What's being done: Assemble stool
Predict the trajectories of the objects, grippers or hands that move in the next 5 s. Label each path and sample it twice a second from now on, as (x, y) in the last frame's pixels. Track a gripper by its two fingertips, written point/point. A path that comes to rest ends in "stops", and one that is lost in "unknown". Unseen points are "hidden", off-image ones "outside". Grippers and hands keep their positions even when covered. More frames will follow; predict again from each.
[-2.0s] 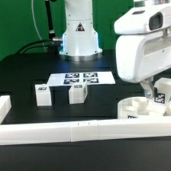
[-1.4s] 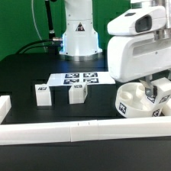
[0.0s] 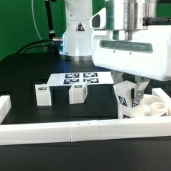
gripper: (125, 94)/(139, 98) (122, 92)/(133, 97) (105, 73)/(125, 74) (97, 73)/(117, 74) (72, 78)/(94, 79) (69, 80)/(97, 80) (66, 85)/(96, 84) (61, 88)/(91, 86) (61, 89)/(89, 86) (61, 85)/(87, 85) (62, 87)/(88, 88)

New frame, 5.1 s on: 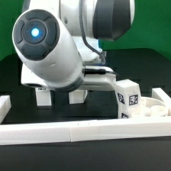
white stool leg: (78, 93) (78, 93) (75, 92) (73, 92) (77, 84) (85, 69) (100, 55) (125, 47) (158, 57) (155, 59) (156, 65)
gripper: (63, 88)/(89, 89) (60, 91)/(85, 93) (64, 92)/(82, 94) (66, 92)/(79, 94) (67, 84)/(80, 85) (66, 79)/(80, 79) (102, 43)/(118, 44) (113, 42)/(129, 41) (152, 52)/(169, 50) (145, 53)/(162, 50) (148, 59)/(165, 56)

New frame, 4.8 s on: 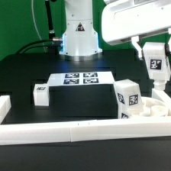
white stool leg: (157, 64) (155, 67) (156, 78) (157, 85) (157, 89) (156, 90) stops
gripper: (148, 59)/(165, 55) (146, 62)/(164, 59) (148, 73)/(165, 70) (148, 79)/(165, 77) (150, 85)/(167, 84) (149, 86)/(168, 83) (142, 86)/outside (136, 79)/(169, 76) (134, 73)/(169, 70) (131, 72)/(166, 71) (155, 73)/outside

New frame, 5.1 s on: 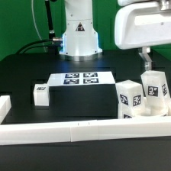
round white stool seat: (143, 111) (143, 111) (143, 111) (143, 111) (140, 111) (139, 111) (143, 111) stops
white stool leg: (131, 98) (131, 98) (131, 98) (131, 98) (126, 97) (123, 96) (126, 96) (126, 96) (123, 94) stops
white stool leg: (155, 90) (155, 90) (155, 90) (155, 90) (153, 91) (155, 91) (161, 92) (160, 92) (160, 95) stops
gripper: (156, 71)/outside (150, 72)/(168, 68) (150, 76)/(159, 70) (149, 86)/(164, 78) (150, 84)/(162, 80) (149, 83)/(165, 82) (152, 84)/outside (152, 83)/(168, 86) (157, 84)/(161, 88) (156, 83)/(165, 88) (154, 79)/outside

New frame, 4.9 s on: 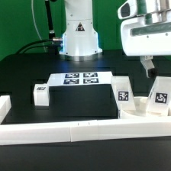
round white stool seat: (143, 111) (143, 111) (143, 111) (143, 111) (143, 111) (140, 111) (140, 111) (143, 110) (143, 109) (143, 110) (143, 111)
white stool leg: (160, 96) (160, 96) (160, 96) (160, 96) (160, 96) (156, 97) (156, 98) (159, 98) (156, 97) (154, 96) (153, 96)
gripper: (154, 79)/outside (150, 79)/outside (152, 79)/outside (156, 81)/outside (155, 86)/(166, 79) (156, 91)/(168, 85) (156, 89)/(169, 87) (152, 88)/outside (147, 88)/(166, 91) (145, 85)/(153, 88) (147, 83)/(148, 86)

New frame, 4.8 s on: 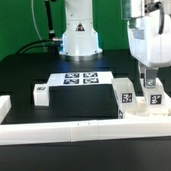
white stool leg: (153, 96) (153, 96) (153, 96) (153, 96) (153, 96) (153, 96) (153, 96) (153, 96) (153, 96) (155, 95) (158, 95)
gripper: (146, 83)/(150, 87) (151, 81)/(146, 85) (153, 81)/(145, 85) (149, 73)/(165, 74) (141, 75)/(169, 74) (130, 77)/(166, 73) (139, 76)/(169, 71) (135, 78)/(161, 72) (146, 90)/outside (151, 93)/outside (152, 91)/(169, 92)

